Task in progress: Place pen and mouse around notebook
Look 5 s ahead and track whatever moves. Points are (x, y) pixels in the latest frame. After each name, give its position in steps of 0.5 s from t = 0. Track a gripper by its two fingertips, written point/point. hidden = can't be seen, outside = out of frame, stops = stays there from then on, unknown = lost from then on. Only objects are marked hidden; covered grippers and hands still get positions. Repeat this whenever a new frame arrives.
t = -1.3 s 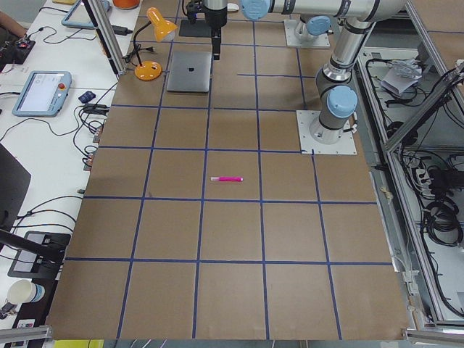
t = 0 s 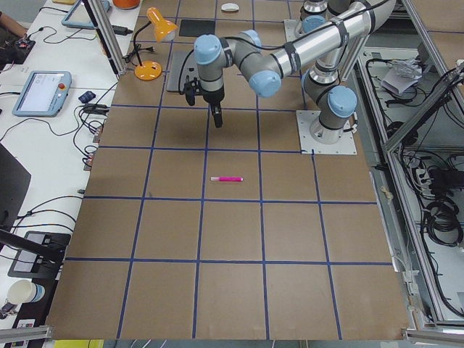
pink pen: (227, 179) (227, 179) (227, 179) (227, 179) (227, 172) (228, 153) (229, 121) (231, 88) (231, 79) (232, 77) (232, 75)
white computer mouse: (230, 7) (230, 7) (230, 7) (230, 7) (230, 7) (230, 7) hidden hidden hidden hidden (195, 24)
right gripper: (219, 128)/(218, 122) (221, 147)/(220, 141) (223, 167)/(223, 160) (225, 186)/(225, 177) (225, 176)/(225, 170) (227, 156)/(226, 152) (230, 123)/(228, 120) (233, 91)/(230, 88) (234, 81)/(230, 79) (234, 78)/(230, 77) (233, 75)/(230, 75)
left gripper: outside outside outside (226, 8)/(226, 2) (227, 10)/(227, 4) (227, 11)/(227, 5) outside outside outside outside (191, 27)/(191, 21)

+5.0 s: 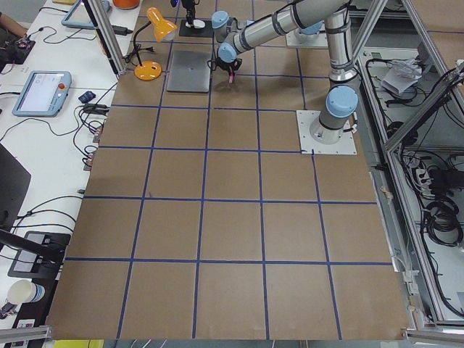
right gripper: (233, 75)/(230, 75) (230, 75)/(225, 74) (226, 75)/(221, 73) (223, 74)/(218, 70) (220, 70)/(217, 66) (216, 66)/(215, 61) (212, 61)/(212, 56) stops

